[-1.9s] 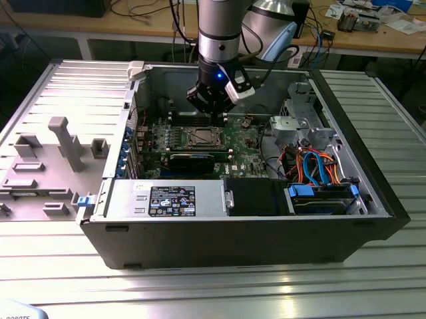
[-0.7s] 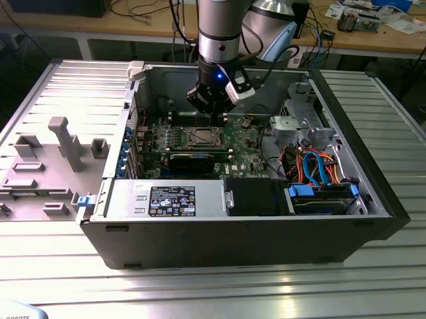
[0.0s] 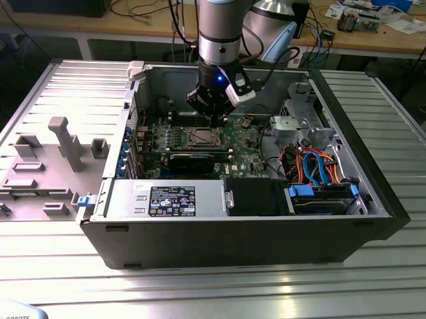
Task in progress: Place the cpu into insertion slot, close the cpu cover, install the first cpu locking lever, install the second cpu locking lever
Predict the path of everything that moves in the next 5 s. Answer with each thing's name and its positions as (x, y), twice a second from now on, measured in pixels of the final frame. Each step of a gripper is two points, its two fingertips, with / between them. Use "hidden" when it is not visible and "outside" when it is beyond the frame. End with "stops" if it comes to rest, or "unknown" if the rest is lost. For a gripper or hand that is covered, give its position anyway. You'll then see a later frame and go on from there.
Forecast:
gripper: (214, 126)/(213, 126) (213, 125)/(213, 125) (213, 126)/(213, 126) (213, 129)/(213, 129) (213, 127)/(213, 127) (213, 129)/(213, 129) (213, 133)/(213, 133) (213, 135)/(213, 135) (207, 136)/(207, 136) (200, 138)/(199, 138) (199, 138)/(199, 138)

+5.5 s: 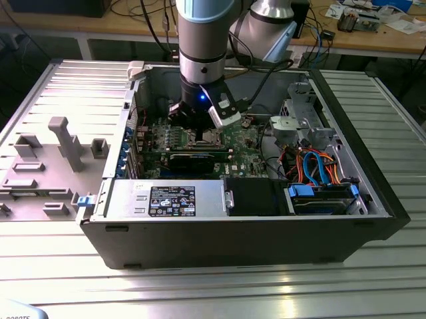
gripper: (199, 138)/(199, 138) (196, 138)/(196, 138) (194, 142)/(193, 142) (193, 145)/(193, 145) (191, 146)/(191, 146) (189, 146)/(189, 146) stops

